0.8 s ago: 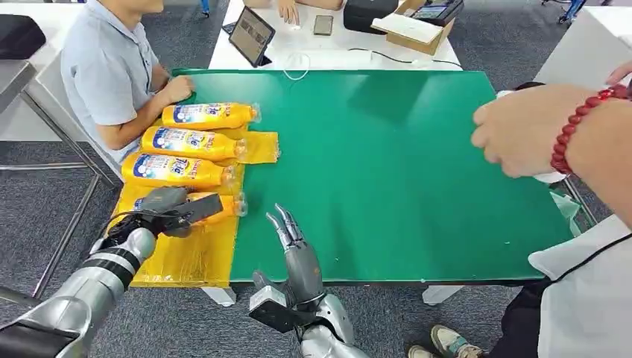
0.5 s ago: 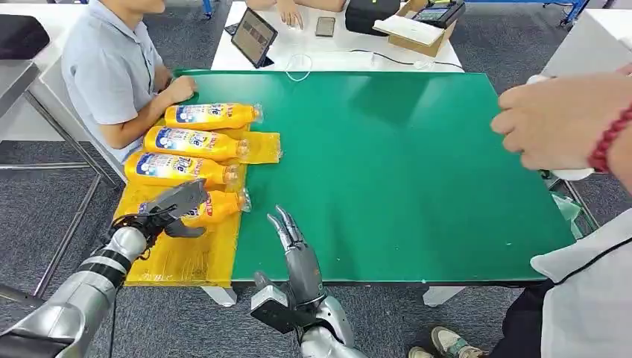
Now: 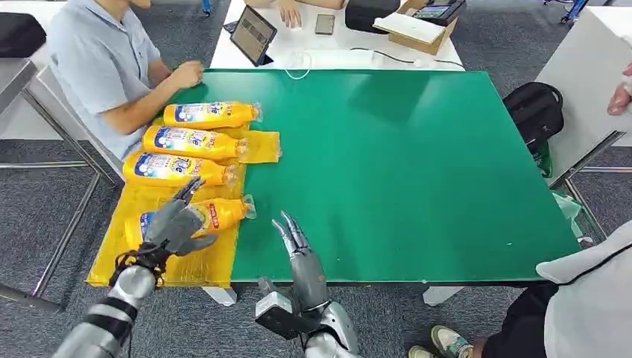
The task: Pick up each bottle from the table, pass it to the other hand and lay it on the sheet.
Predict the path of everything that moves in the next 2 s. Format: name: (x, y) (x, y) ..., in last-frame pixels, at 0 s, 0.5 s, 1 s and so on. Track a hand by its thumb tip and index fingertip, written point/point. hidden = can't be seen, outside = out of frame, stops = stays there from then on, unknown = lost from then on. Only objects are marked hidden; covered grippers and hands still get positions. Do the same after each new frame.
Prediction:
left robot hand: (215, 238)/(202, 181) (209, 222)/(159, 164) (210, 238)/(159, 186) (212, 253)/(158, 208) (212, 263)/(158, 222)
right robot hand: (262, 279)/(274, 221) (290, 270)/(304, 211) (314, 265)/(338, 215) (337, 260)/(372, 219) (351, 257)/(392, 222)
hand of person in light blue shirt: (196, 63)/(202, 68) (260, 46)/(269, 43) (261, 45)/(270, 41) stops

